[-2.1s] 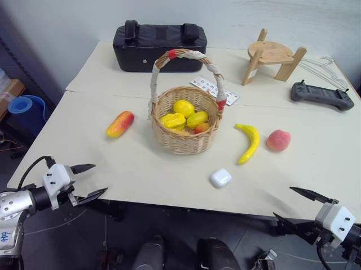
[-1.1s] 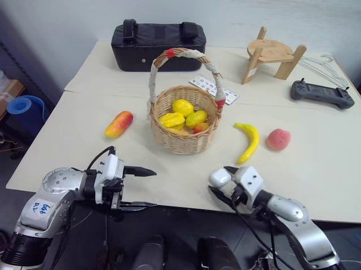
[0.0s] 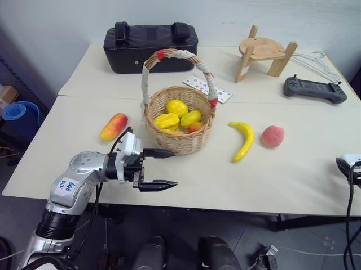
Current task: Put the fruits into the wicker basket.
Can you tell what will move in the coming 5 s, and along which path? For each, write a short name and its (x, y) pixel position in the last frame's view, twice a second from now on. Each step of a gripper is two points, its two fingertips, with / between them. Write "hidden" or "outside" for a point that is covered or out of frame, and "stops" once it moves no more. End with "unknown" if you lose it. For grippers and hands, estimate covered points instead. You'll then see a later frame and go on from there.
white earbud case: (351, 160) (341, 160) (332, 157) (337, 163) (330, 157) (329, 155) (332, 157) (329, 155) (327, 154) (327, 155) (326, 152)
red-yellow mango: (114, 127) (116, 126) (109, 128) (115, 126) (106, 129) (108, 123) (141, 104) (151, 111) (162, 118) (171, 122) (167, 121)
yellow banana: (244, 141) (246, 141) (240, 141) (244, 142) (237, 141) (238, 139) (240, 140) (237, 139) (236, 139) stops
pink peach: (272, 137) (275, 137) (268, 136) (273, 139) (266, 135) (265, 134) (268, 136) (265, 134) (264, 133) (264, 135) (260, 134)
wicker basket: (179, 113) (182, 113) (175, 113) (182, 114) (173, 113) (173, 111) (177, 111) (173, 111) (171, 112) (172, 114) (168, 113)
left gripper: (176, 155)/(178, 183) (173, 151)/(180, 178) (96, 151)/(112, 168) (38, 159)/(61, 161) (92, 118)/(110, 124) (104, 125)/(117, 133) (138, 103)/(149, 122) (143, 97)/(154, 118) (141, 103)/(151, 127) (123, 144)/(125, 172) (135, 143)/(138, 172)
right gripper: (353, 156)/(336, 158) (360, 158)/(333, 159) (252, 165)/(241, 195) (232, 143)/(215, 173) (227, 142)/(209, 170) (240, 131)/(215, 157) (258, 121)/(230, 145) (267, 130)/(238, 152) (277, 146)/(249, 165) (282, 170)/(256, 183) (248, 122)/(230, 134)

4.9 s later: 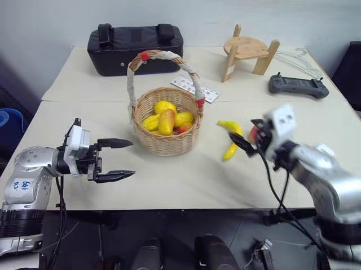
red-yellow mango: (166, 122) (169, 120) (168, 120) (166, 120) (170, 120) (174, 119) stops
yellow banana: (232, 140) (235, 139) (216, 131) (175, 108) (170, 104) (174, 107) (179, 110) stops
pink peach: (260, 134) hidden (269, 132) (266, 132) hidden hidden (271, 133) (268, 134) (269, 134) (246, 126) (193, 107)
wicker basket: (166, 114) (170, 111) (169, 111) (167, 111) (170, 111) (172, 111) (174, 112) (173, 114) stops
left gripper: (133, 143)/(136, 172) (139, 144)/(142, 173) (135, 139)/(140, 167) (124, 126)/(133, 151) (127, 124)/(138, 150) (137, 126)/(145, 153) (148, 129)/(154, 156) (154, 132)/(158, 160) (155, 135)/(160, 164) (149, 134)/(156, 162) (135, 132)/(145, 157)
right gripper: (250, 120)/(228, 133) (241, 127)/(230, 136) (219, 119)/(209, 126) (176, 92)/(165, 101) (192, 98)/(179, 109) (230, 116)/(213, 131) (296, 143)/(270, 157) (324, 154)/(294, 163) (284, 119)/(263, 128) (251, 116)/(232, 125) (197, 97)/(179, 111)

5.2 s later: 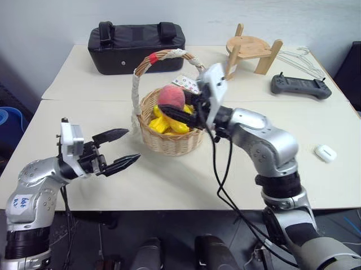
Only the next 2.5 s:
red-yellow mango: (176, 121) (179, 120) (175, 120) (173, 122) (225, 110) (278, 106)
yellow banana: (177, 111) (177, 110) (172, 110) (173, 111) (233, 104) (294, 105)
pink peach: (171, 99) (158, 122) (153, 126) (150, 126) (204, 104) (261, 94)
wicker basket: (172, 114) (171, 112) (167, 112) (166, 114) (226, 101) (281, 98)
left gripper: (129, 130)/(140, 155) (126, 126)/(140, 151) (127, 122)/(141, 147) (130, 120)/(144, 145) (143, 120)/(154, 145) (156, 121)/(164, 146)
right gripper: (176, 89)/(157, 106) (177, 106)/(163, 125) (205, 84)/(190, 101) (193, 90)/(186, 98) (253, 91)/(247, 96) (311, 95)/(305, 99)

